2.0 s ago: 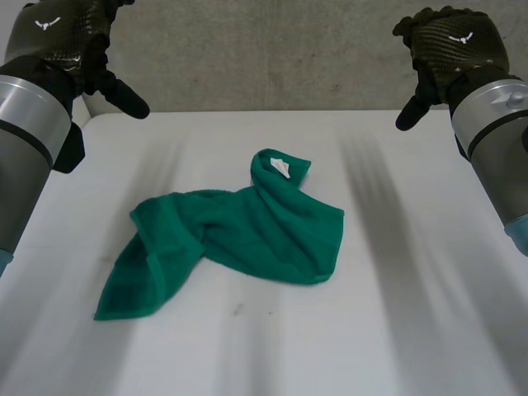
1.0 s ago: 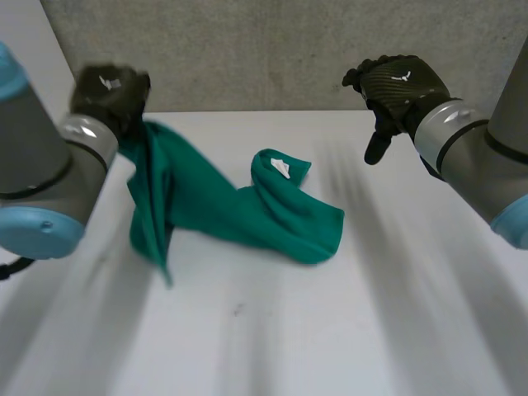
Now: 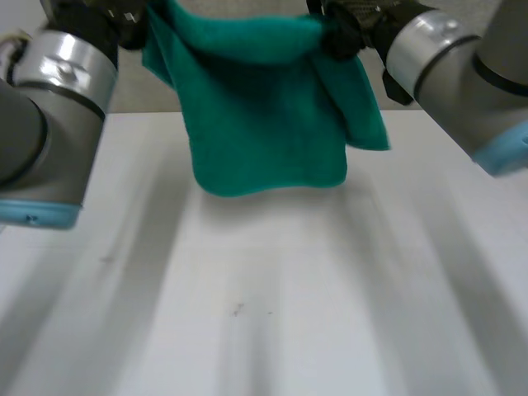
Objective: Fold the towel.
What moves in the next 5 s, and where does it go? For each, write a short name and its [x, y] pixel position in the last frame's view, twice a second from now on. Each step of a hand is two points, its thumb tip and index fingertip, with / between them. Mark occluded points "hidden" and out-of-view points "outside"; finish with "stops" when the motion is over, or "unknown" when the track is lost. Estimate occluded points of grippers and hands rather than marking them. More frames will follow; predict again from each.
green towel: [266, 103] [299, 241] [297, 252] [296, 244] [274, 206] [210, 178] [203, 158] [189, 148] [177, 173] [170, 211] [173, 215]
left hand: [137, 40]/[152, 18] [186, 250]/[203, 223] [154, 242]/[178, 165] [154, 257]/[163, 234] [136, 137]/[148, 115] [128, 46]/[140, 25] [131, 24]/[141, 7] [126, 1]/[140, 0] [95, 24]/[107, 15] [81, 85]/[83, 65] [82, 98]/[84, 78]
right hand: [329, 48]/[319, 25] [353, 273]/[321, 219] [401, 257]/[372, 199] [421, 281]/[392, 224] [396, 287]/[371, 227] [320, 309]/[301, 244] [305, 317]/[284, 256] [261, 277]/[247, 230] [278, 285]/[255, 255] [295, 317]/[267, 271] [287, 323]/[260, 278]

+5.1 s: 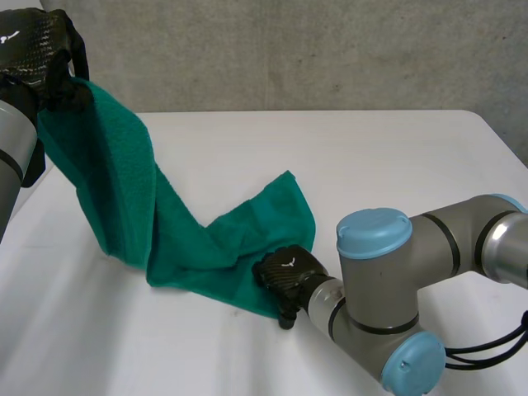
green towel: [173, 216] [172, 214] [186, 203] [214, 170] [241, 137] [257, 145] [266, 180] [275, 215] [275, 215] [301, 222] [318, 213]
left hand: [82, 101]/[84, 81] [84, 102]/[85, 82] [83, 125]/[85, 105] [91, 124]/[95, 104] [99, 123]/[106, 104] [111, 150]/[119, 127] [125, 196]/[134, 164] [139, 242]/[148, 202] [142, 239]/[148, 222] [77, 217]/[88, 194] [118, 167]/[126, 154]
right hand: [285, 324]/[259, 279] [277, 299]/[258, 268] [370, 190]/[356, 167] [394, 157]/[382, 136] [419, 124]/[407, 104] [431, 135]/[420, 115] [437, 175]/[426, 156] [442, 215]/[432, 196] [443, 217]/[432, 198] [520, 243]/[502, 225] [498, 167]/[478, 148]

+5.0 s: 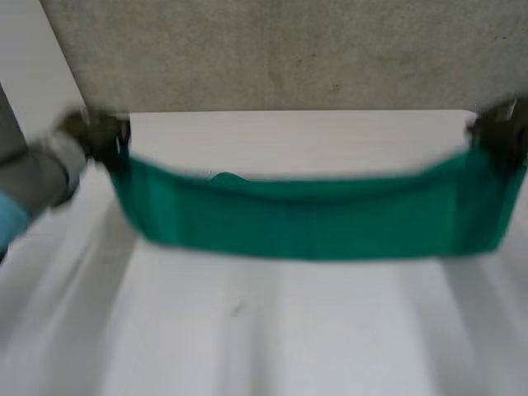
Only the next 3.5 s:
green towel: [318, 213] [264, 49] [282, 205] [312, 249] [314, 233] stops
left hand: [118, 167]/[126, 154] [85, 54]/[89, 33] [116, 240]/[124, 224] [132, 233]/[144, 214] [172, 199]/[183, 154] [169, 198]/[184, 132] [171, 207]/[183, 140] [172, 217]/[183, 147]
right hand: [498, 167]/[478, 148] [493, 69]/[483, 43] [452, 247]/[431, 224] [492, 250]/[464, 224] [471, 225]/[446, 176] [464, 215]/[442, 152] [468, 243]/[448, 188] [473, 271]/[455, 225]

